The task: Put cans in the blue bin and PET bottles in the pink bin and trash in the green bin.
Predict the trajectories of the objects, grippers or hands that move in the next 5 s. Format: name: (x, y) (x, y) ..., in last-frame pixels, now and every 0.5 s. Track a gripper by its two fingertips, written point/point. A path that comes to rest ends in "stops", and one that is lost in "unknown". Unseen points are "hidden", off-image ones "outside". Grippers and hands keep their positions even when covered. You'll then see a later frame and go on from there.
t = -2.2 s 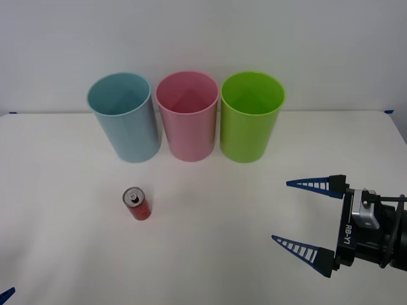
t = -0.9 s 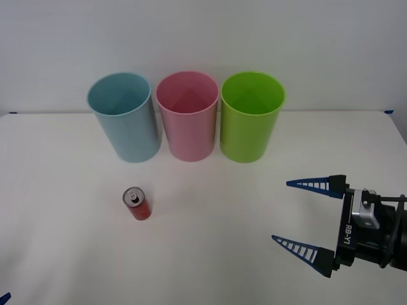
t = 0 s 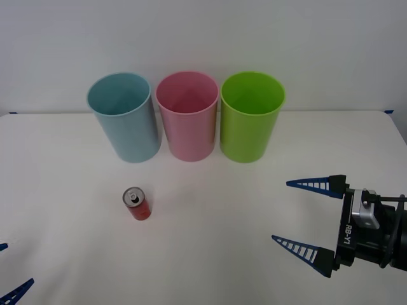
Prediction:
red soda can: (137, 204) (137, 204) (137, 204) (137, 204) (137, 204) (137, 204) (136, 202) (136, 200) (136, 196) (140, 193) (135, 190)
robot's left gripper: (31, 280)/(7, 247) (69, 257)/(44, 228) (102, 229)/(76, 206) (123, 217)/(98, 195) (137, 212)/(111, 191) (149, 205)/(123, 184) (155, 203)/(129, 182) (153, 201)/(136, 186) (147, 193)/(145, 191) (151, 191)/(149, 189) (149, 185)/(147, 183)

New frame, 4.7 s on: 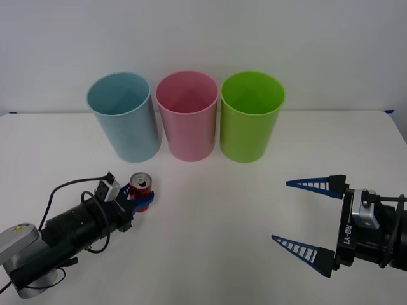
red soda can: (141, 192) (133, 190) (121, 179) (96, 159) (72, 131) (73, 96) (74, 60) (79, 44) (86, 54) (93, 64) (97, 66)
robot's left gripper: (151, 189)/(149, 187) (147, 186)/(144, 184) (139, 174)/(137, 172) (116, 159)/(114, 157) (83, 121)/(81, 120) (83, 67)/(80, 67) (85, 35)/(82, 35) (89, 35)/(85, 35) (97, 48)/(94, 47) (104, 59)/(101, 59) (108, 62)/(101, 60)

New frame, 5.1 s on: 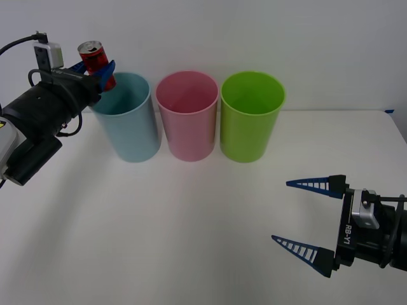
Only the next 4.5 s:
red soda can: (97, 66) (128, 123) hidden hidden hidden hidden hidden hidden hidden hidden
robot's left gripper: (111, 62)/(98, 59) (121, 62)/(87, 55) (121, 61)/(86, 55) (119, 43)/(84, 38) (103, 8)/(69, 7) (71, 7)/(40, 5) (39, 54)/(8, 46) (39, 125)/(9, 112) (57, 187)/(28, 167) (72, 228)/(40, 206)

